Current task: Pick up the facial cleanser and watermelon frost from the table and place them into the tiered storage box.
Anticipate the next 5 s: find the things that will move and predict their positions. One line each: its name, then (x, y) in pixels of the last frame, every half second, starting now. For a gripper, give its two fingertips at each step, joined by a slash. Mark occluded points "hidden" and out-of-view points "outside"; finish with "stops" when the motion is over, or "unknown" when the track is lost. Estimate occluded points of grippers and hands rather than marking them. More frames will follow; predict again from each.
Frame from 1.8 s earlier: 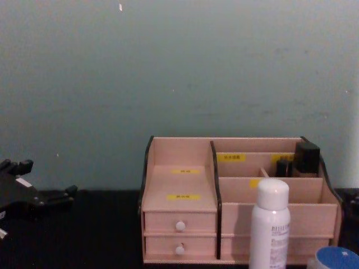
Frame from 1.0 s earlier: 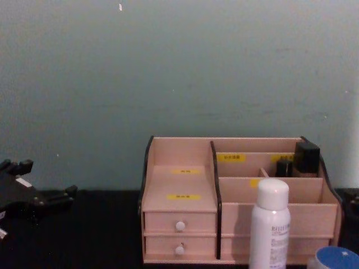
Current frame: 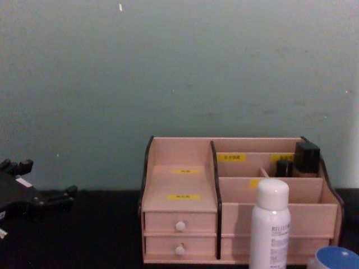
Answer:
right gripper: outside outside (315, 238)/(345, 196) (290, 254)/(318, 217) (271, 252)/(299, 221) (259, 246)/(288, 219) (254, 242)/(285, 217) (254, 242)/(286, 218) (253, 241)/(288, 219) (253, 239)/(286, 219) (254, 237)/(283, 218)

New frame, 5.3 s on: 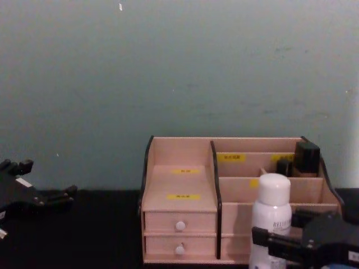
white spray bottle: (271, 233) (271, 179) (269, 134) (263, 119) (257, 120) (252, 129) (251, 142) (250, 152) (250, 155) (249, 158) (248, 159)
right gripper: (254, 235)/(282, 217) (255, 179)/(283, 165) (253, 131)/(281, 124) (248, 116)/(274, 112) (242, 117)/(267, 113) (238, 127)/(261, 122) (235, 140)/(259, 134) (235, 150)/(258, 143) (235, 154)/(258, 147) (232, 154)/(262, 145) (234, 147)/(268, 136)

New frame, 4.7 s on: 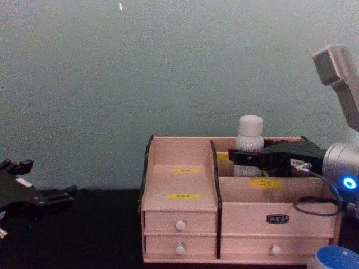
right gripper: (231, 155)/(265, 144) (236, 141)/(270, 130) (274, 148)/(307, 135) (319, 182)/(349, 164) (329, 223)/(358, 201) (329, 254)/(358, 229) (325, 267)/(358, 243) outside outside outside (321, 265)/(347, 255)

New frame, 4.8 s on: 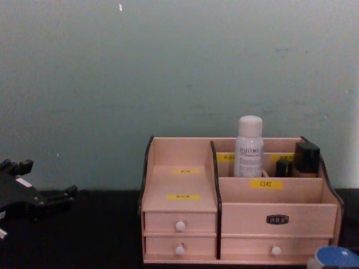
clear jar with blue lid: (334, 267) (325, 260) (315, 254) (275, 225) (227, 190) (203, 179) (194, 176) (190, 175) (188, 174) stops
right gripper: (325, 268)/(351, 261) (316, 260)/(341, 246) (307, 250)/(331, 232) (266, 219)/(289, 201) (217, 183)/(239, 166) (192, 171)/(212, 157) (182, 168)/(203, 156) (180, 165)/(200, 156) (177, 165)/(199, 156) (176, 165)/(202, 156) (174, 164)/(207, 153)

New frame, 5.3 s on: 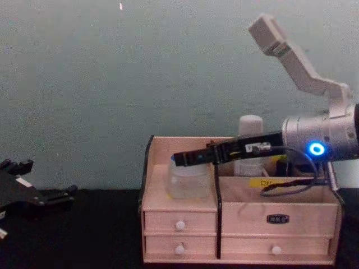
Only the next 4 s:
right gripper: (175, 160)/(208, 148) (223, 142)/(254, 132) (310, 137)/(345, 128) outside outside outside outside outside outside

